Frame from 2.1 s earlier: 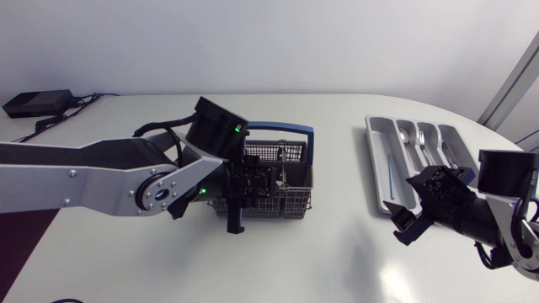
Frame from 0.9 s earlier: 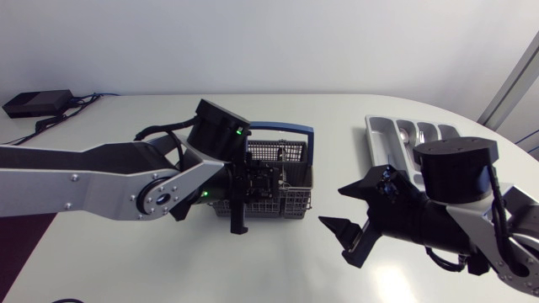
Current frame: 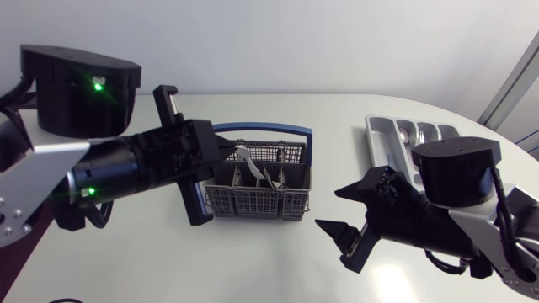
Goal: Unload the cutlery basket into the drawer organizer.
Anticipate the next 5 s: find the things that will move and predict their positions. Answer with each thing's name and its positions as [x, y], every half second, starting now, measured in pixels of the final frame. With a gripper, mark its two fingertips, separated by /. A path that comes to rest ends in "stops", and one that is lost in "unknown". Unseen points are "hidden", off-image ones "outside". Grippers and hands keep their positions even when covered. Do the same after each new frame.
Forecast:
white plastic spoon: [248, 162] [268, 117] [308, 146] [308, 155] [308, 155] [309, 162] [380, 171] [427, 186] [461, 191] [460, 202] [461, 209]
robot's left gripper: [238, 147]/[238, 147] [249, 97]/[249, 97] [286, 124]/[286, 124] [292, 141]/[292, 141] [291, 140]/[293, 141] [295, 103]/[316, 111] [259, 74]/[282, 81] [239, 86]/[261, 98] [234, 115]/[254, 131] [226, 128]/[244, 147] [216, 151]/[232, 172]
robot's right gripper: [314, 224]/[336, 195] [320, 210]/[344, 179] [302, 186]/[330, 155] [297, 160]/[309, 147] [302, 155]/[305, 152] [302, 164]/[304, 161] [353, 170]/[354, 169] [407, 185]/[407, 185] [448, 191]/[448, 191] [454, 209]/[455, 206] [458, 198]/[468, 177]

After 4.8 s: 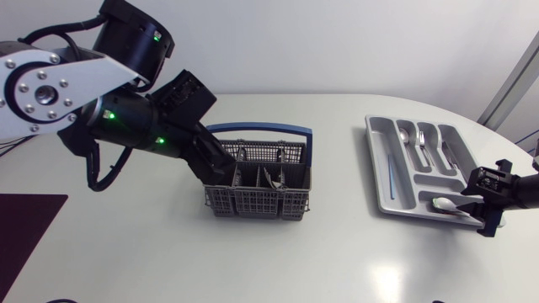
robot's left gripper: [219, 143]/[236, 163] [218, 167]/[234, 189] [229, 180]/[244, 204] [228, 182]/[242, 205] [231, 180]/[246, 203] [235, 181]/[249, 205] [253, 174]/[268, 202] [265, 158]/[282, 189] [232, 163]/[248, 194] [232, 171]/[246, 203] [232, 176]/[246, 207]
robot's right gripper: [455, 211]/[459, 197] [431, 185]/[446, 161] [325, 209]/[342, 180] [277, 200]/[296, 176] [263, 187]/[274, 175] [271, 175]/[274, 173] [291, 146]/[293, 145] [299, 147]/[303, 144] [272, 182]/[285, 169] [264, 187]/[278, 173] [267, 178]/[269, 176]

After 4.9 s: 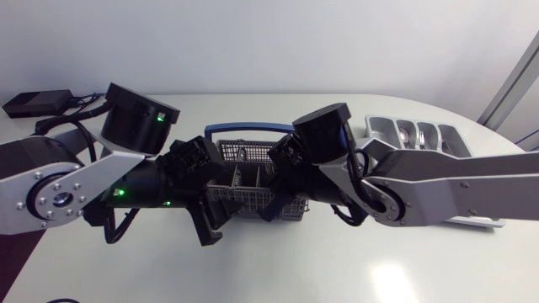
metal fork: [275, 182] [292, 155] [310, 143] [327, 150] [337, 155] [336, 158] [334, 161] [332, 163] [331, 164] [338, 159] [368, 143]
robot's left gripper: [232, 176]/[246, 207] [236, 177]/[249, 209] [270, 170]/[284, 208] [315, 166]/[328, 207] [329, 182]/[336, 212] [331, 192]/[333, 204] [330, 202]/[330, 202] [325, 205]/[325, 205] [325, 206]/[325, 206] [319, 194]/[322, 206] [278, 145]/[295, 179]
robot's right gripper: [267, 180]/[270, 177] [277, 156]/[278, 156] [305, 128]/[305, 128] [324, 133]/[324, 133] [323, 140]/[323, 140] [326, 139]/[326, 139] [324, 149]/[331, 141] [320, 187]/[334, 166] [315, 180]/[319, 174] [316, 177]/[316, 176] [356, 151]/[356, 151]

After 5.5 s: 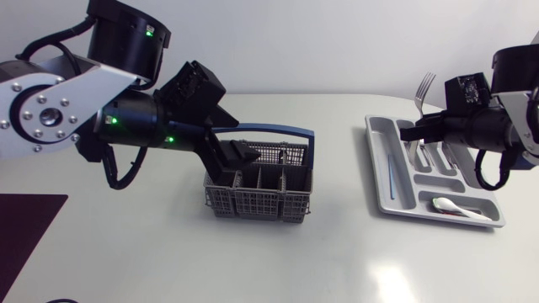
metal fork: [419, 117] [436, 128] [445, 134] [438, 141] [427, 147] [426, 148] [425, 148] hidden hidden hidden hidden
robot's left gripper: [239, 123]/[262, 158] [237, 129]/[261, 165] [243, 132]/[267, 171] [242, 129]/[266, 169] [241, 130]/[265, 170] [226, 127]/[252, 166] [180, 131]/[207, 162] [180, 153]/[202, 178] [191, 162]/[210, 188] [186, 165]/[205, 191] [185, 162]/[205, 188]
robot's right gripper: [415, 127]/[415, 127] [435, 134]/[435, 134] [447, 137]/[447, 137] [440, 142]/[440, 142] [429, 149]/[434, 149] [432, 137]/[448, 138] [391, 142]/[410, 138] [343, 161]/[360, 153] [316, 180]/[331, 171] [308, 177]/[323, 168] [312, 173]/[329, 164]

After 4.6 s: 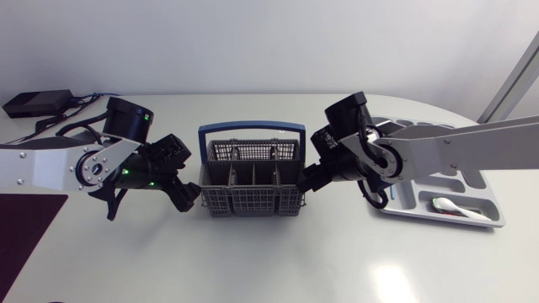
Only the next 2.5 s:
robot's left gripper: [186, 165]/[205, 191] [178, 154]/[199, 180] [137, 133]/[168, 158] [103, 129]/[144, 150] [76, 132]/[123, 147] [67, 155]/[117, 166]
robot's right gripper: [308, 177]/[323, 168] [316, 174]/[337, 163] [359, 163]/[394, 150] [395, 163]/[440, 150] [412, 174]/[462, 162] [424, 180]/[476, 173]

